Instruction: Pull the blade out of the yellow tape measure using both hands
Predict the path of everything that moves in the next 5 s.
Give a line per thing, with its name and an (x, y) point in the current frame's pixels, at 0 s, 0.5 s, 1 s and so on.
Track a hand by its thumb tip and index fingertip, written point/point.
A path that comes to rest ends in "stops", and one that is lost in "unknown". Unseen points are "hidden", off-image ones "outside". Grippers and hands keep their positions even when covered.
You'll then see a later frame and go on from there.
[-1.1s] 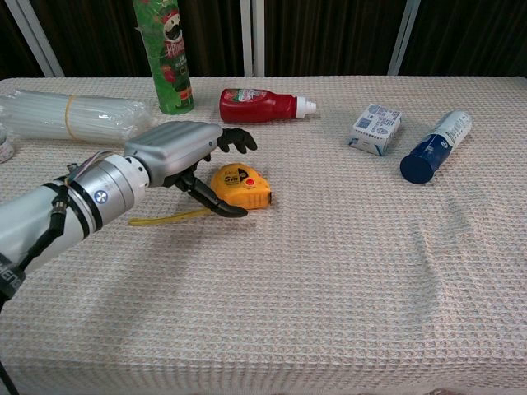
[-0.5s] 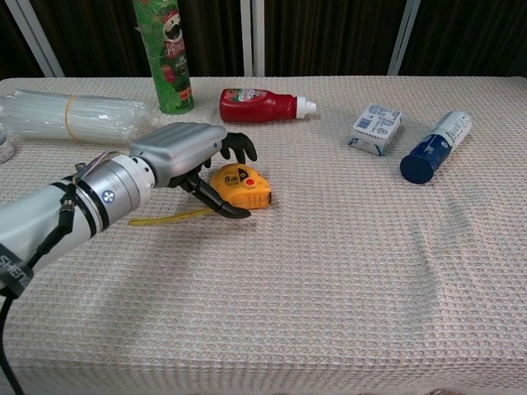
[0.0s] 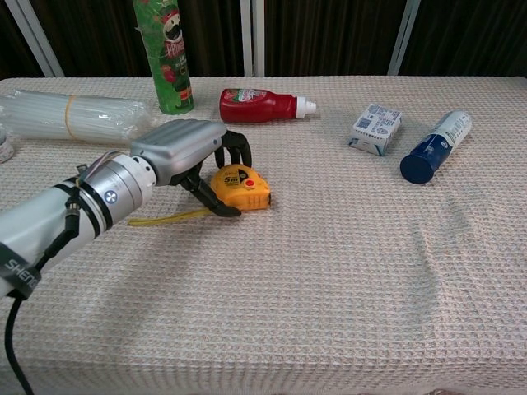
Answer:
yellow tape measure: (240, 188) (244, 174) (272, 109) (309, 84) (316, 67) (317, 59) (318, 56) (319, 55) (322, 54) (323, 53) (301, 72)
left robot hand: (240, 213)/(249, 166) (241, 200)/(254, 153) (273, 138)/(275, 85) (314, 114)/(306, 60) (324, 96)/(311, 44) (326, 89)/(312, 38) (329, 87)/(313, 36) (330, 86)/(314, 37) (333, 86)/(317, 38) (332, 84)/(315, 35) (308, 102)/(296, 52)
right robot hand: outside outside outside (452, 51)/(455, 0) (369, 58)/(365, 12) (352, 53)/(354, 8) (349, 45)/(350, 13) (348, 36)/(350, 18) (351, 24)/(355, 20) (357, 7)/(361, 3) outside

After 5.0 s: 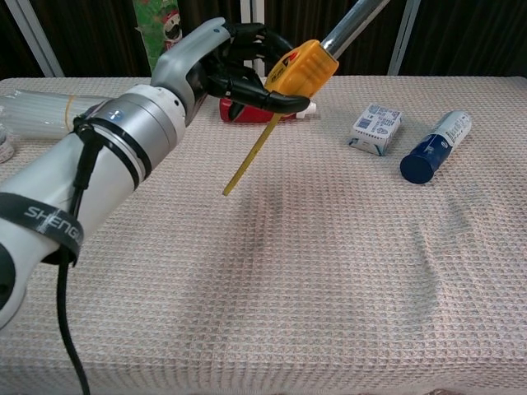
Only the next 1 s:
yellow tape measure: (301, 72) (233, 123) (192, 142)
left robot hand: (308, 102)/(296, 52) (236, 149)/(238, 96) (194, 168)/(202, 116)

